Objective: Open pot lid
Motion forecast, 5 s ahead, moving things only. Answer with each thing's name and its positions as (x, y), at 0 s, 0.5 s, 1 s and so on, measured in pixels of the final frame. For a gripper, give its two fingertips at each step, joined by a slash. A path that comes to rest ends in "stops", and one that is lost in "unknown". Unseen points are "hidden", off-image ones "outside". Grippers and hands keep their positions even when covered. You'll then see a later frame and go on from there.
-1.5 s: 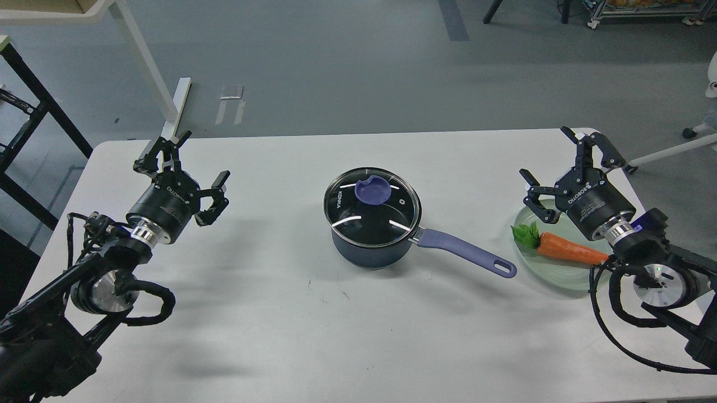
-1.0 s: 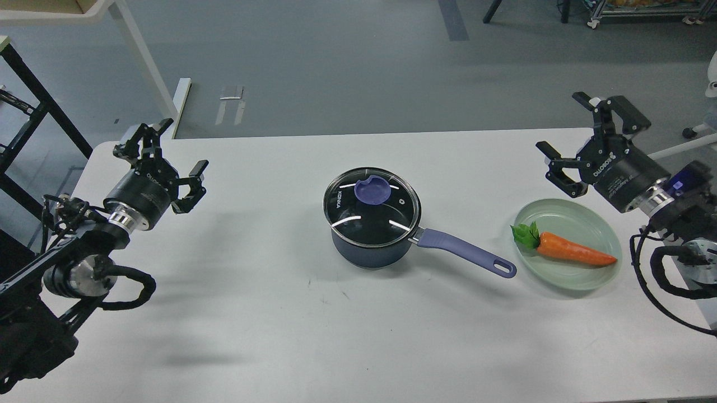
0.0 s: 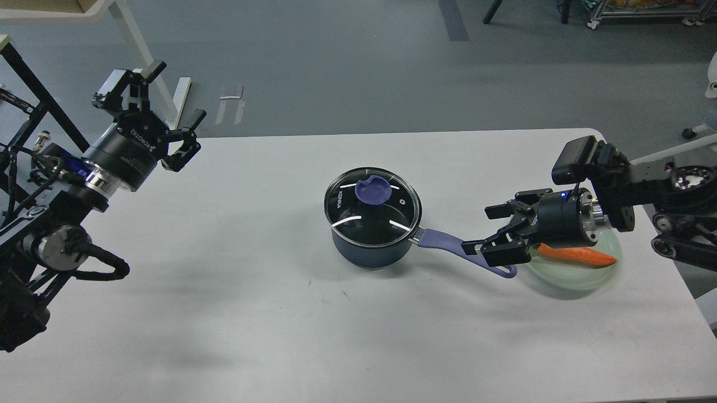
glass lid with purple knob: (373, 206) (373, 206) (373, 206) (373, 206) (373, 206) (373, 206) (373, 207) (373, 208) (373, 209) (368, 197) (263, 180)
robot's left gripper: (159, 64)/(197, 108) (170, 53)/(207, 99) (171, 53)/(208, 99) (205, 64)/(229, 109) (345, 125)/(319, 117) (391, 199)/(371, 157) (392, 204)/(371, 164) (393, 208)/(373, 171) (391, 202)/(380, 183) (388, 188)/(379, 171) (277, 168)/(266, 152)
robot's right gripper: (465, 248)/(486, 216) (456, 262)/(469, 240) (464, 266)/(470, 254) (467, 260)/(472, 250) (468, 264)/(473, 254) (465, 266)/(470, 256) stops

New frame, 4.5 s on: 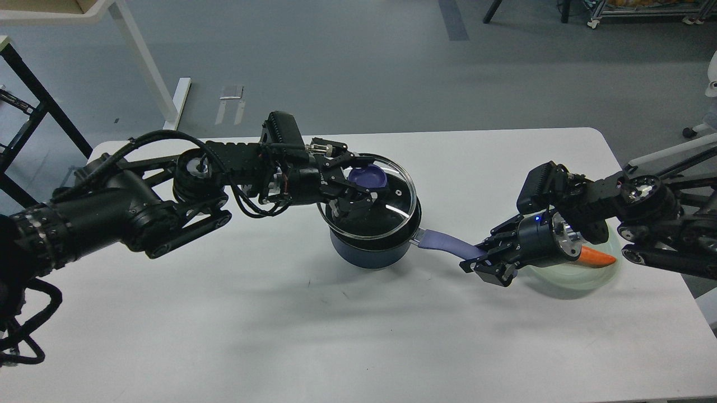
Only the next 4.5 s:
glass lid with purple knob: (367, 196) (260, 183) (209, 228) (190, 250) (191, 261) stops
robot's left gripper: (385, 187)/(376, 169) (268, 170)/(258, 153) (212, 221)/(200, 206) (194, 243)/(178, 226) (201, 259)/(173, 230) (199, 187)/(167, 181) (178, 100)/(165, 127) (178, 70)/(184, 111) (192, 76)/(215, 117) (219, 121)/(248, 161)
robot's right gripper: (465, 267)/(469, 257) (463, 268)/(468, 257) (463, 267)/(468, 257) (462, 267)/(467, 257) (462, 267)/(467, 256) (461, 273)/(472, 250) (468, 252)/(490, 222) (523, 94)/(543, 115) (593, 67)/(566, 116) (535, 123)/(503, 168)

